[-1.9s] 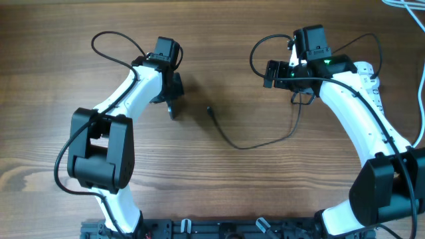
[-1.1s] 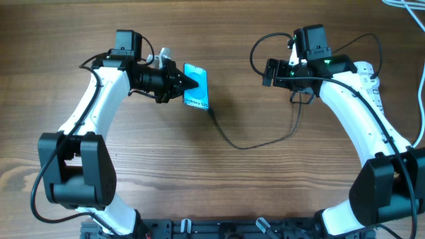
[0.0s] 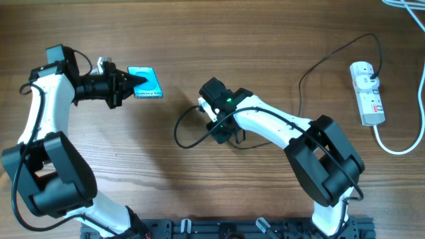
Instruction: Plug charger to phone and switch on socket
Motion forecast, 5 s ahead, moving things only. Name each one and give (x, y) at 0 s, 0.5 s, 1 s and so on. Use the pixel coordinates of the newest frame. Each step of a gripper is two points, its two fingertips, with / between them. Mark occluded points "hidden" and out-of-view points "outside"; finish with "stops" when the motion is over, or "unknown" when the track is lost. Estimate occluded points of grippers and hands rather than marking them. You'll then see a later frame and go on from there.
phone with blue screen: (145, 82) (145, 84) (145, 84) (145, 84) (145, 83) (145, 75) (155, 84) (187, 116) (205, 128) (208, 131) (209, 132)
black charger cable: (299, 113) (307, 110) (308, 110) (310, 110) (310, 110) (304, 114) (296, 118) (307, 119) (317, 121) (320, 122) (320, 122)
robot's left gripper: (146, 82)/(146, 81) (146, 83)/(146, 83) (146, 83)/(146, 83) (146, 83)/(146, 83) (146, 83)/(146, 83) (146, 72)/(146, 71) (152, 82)/(152, 81) (195, 117)/(195, 116) (211, 129)/(211, 128) stops
robot's right gripper: (217, 136)/(224, 130) (218, 132)/(232, 121) (223, 118)/(230, 113) (224, 116)/(225, 116) (222, 121)/(224, 119) (224, 127)/(224, 127) (204, 119)/(204, 119) (223, 119)/(224, 119) (248, 111)/(248, 111) stops

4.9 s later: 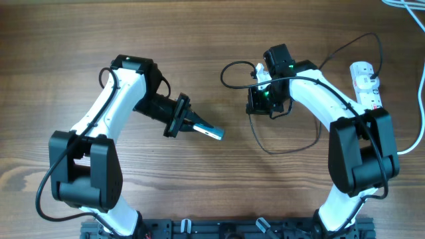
phone with blue screen: (209, 131) (211, 133) (212, 133) (214, 106) (192, 95) (166, 90) (170, 101) (174, 104) (172, 99) (162, 83) (152, 67)
black charger cable: (320, 122) (320, 122) (320, 122) (318, 123) (305, 124) (292, 126) (291, 126) (286, 126) (282, 125) (279, 121) (275, 118)
robot's left gripper: (211, 129)/(212, 128) (213, 131)/(214, 130) (215, 132)/(215, 131) (217, 106)/(217, 106) (195, 88)/(196, 87) (167, 89)/(168, 89) (171, 102)/(171, 101) (176, 107)/(176, 106) (176, 104)/(177, 103) (177, 88)/(177, 87) (152, 70)/(152, 70)
robot's right gripper: (248, 111)/(248, 111) (248, 111)/(248, 111) (248, 111)/(248, 111) (245, 115)/(246, 115) (217, 134)/(217, 134) (201, 142)/(202, 142) (198, 140)/(198, 140) (186, 153)/(186, 153) (187, 151)/(187, 150) (180, 138)/(180, 138) (175, 120)/(175, 120)

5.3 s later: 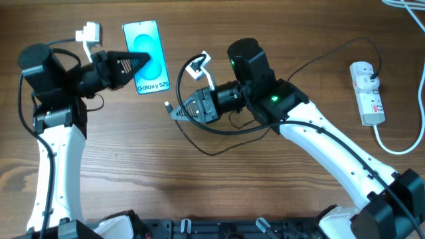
phone with blue screen: (146, 57) (154, 56) (156, 54) (154, 51) (146, 55) (139, 57) (137, 51) stops
robot's left gripper: (149, 58)/(149, 57) (160, 56)/(160, 56) (159, 56)/(159, 55) (156, 51)/(156, 50) (148, 66)/(148, 66) (140, 54)/(140, 54) (139, 51)/(139, 50) stops
robot's right gripper: (172, 115)/(172, 115) (169, 109)/(169, 109) (170, 103)/(170, 103) (182, 118)/(182, 118) (176, 116)/(176, 116) (171, 106)/(171, 106) (169, 100)/(169, 100) (167, 98)/(167, 98) stops

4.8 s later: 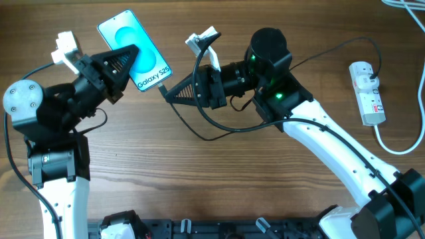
phone with blue screen: (135, 50) (135, 49) (135, 50) (157, 76) (168, 81) (185, 85) (204, 90) (222, 96) (222, 96) (221, 97) (214, 102)
black charger cable: (267, 112) (267, 112) (268, 114) (275, 125) (275, 125) (283, 123) (295, 123) (307, 123) stops
robot's left gripper: (137, 50)/(137, 49) (137, 50)/(137, 49) (139, 50)/(139, 50) (159, 76)/(159, 76) (170, 81)/(170, 81) (174, 78)/(177, 70) (147, 112)/(165, 91) stops
robot's right gripper: (167, 97)/(167, 97) (165, 98)/(165, 97) (164, 99)/(164, 99) (166, 99)/(167, 90) (171, 101)/(171, 97) (201, 92)/(201, 92) (225, 99)/(226, 99) (222, 107)/(222, 107) stops

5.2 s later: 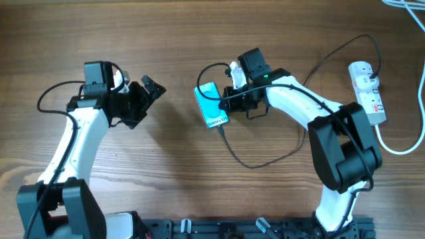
robot's right gripper: (220, 107)/(225, 106) (254, 84)/(255, 84) (323, 78)/(352, 94) (396, 95)/(405, 105) (399, 91)/(415, 103) (382, 95)/(404, 112) (384, 88)/(407, 105) (380, 91)/(402, 108) (375, 90)/(397, 108) (373, 92)/(396, 111) (375, 92)/(399, 112)

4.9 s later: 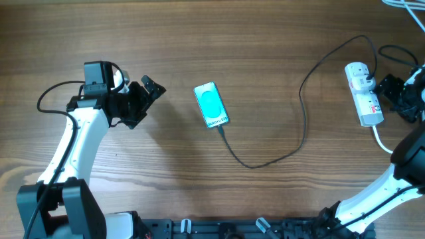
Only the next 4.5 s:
robot's right gripper: (375, 92)/(400, 111) (375, 91)/(399, 110) (373, 91)/(396, 110) (372, 92)/(395, 112) (383, 88)/(407, 109) (376, 91)/(398, 112) (374, 90)/(397, 110) (371, 92)/(393, 113) (377, 97)/(402, 118) (399, 73)/outside

